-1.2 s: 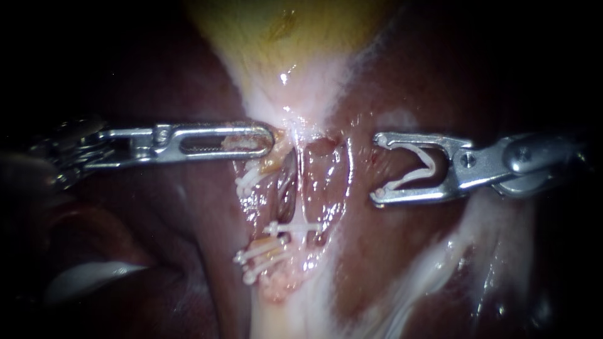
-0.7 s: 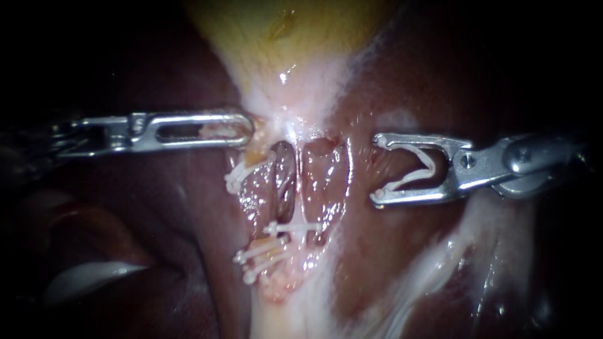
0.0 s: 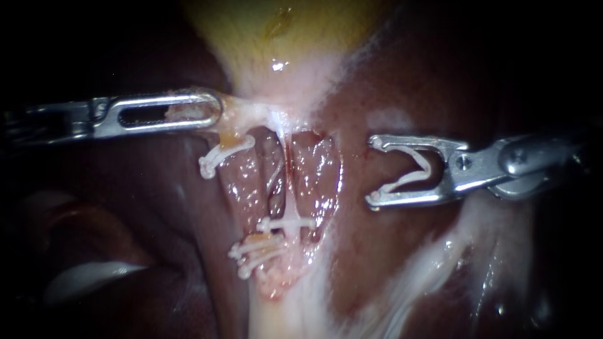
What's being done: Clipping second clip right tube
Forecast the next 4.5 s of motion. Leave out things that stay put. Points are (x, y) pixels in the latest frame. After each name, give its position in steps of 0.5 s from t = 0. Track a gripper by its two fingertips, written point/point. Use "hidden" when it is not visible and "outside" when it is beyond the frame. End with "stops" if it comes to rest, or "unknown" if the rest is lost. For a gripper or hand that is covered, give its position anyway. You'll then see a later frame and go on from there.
white surgical clip: (400, 169) (345, 196) (314, 191) (298, 202) (296, 204) (296, 207) (293, 213) (283, 223) (277, 225) (277, 218)
thin pink tissue tube: (290, 186) (290, 186) (287, 186) (273, 186) (272, 187) (279, 187) (290, 187) (286, 189) stops
left gripper: (220, 106)/(221, 112) (224, 110)/(225, 116) (226, 113)/(227, 119) (228, 115)/(229, 121) stops
right gripper: (369, 141)/(367, 201) (318, 171)/(310, 225) (292, 169)/(281, 219) (277, 183)/(265, 230) (275, 184)/(264, 231) (276, 187)/(265, 233) (273, 195)/(263, 237) (259, 206)/(252, 247) (246, 215)/(244, 243) (243, 218)/(242, 227)

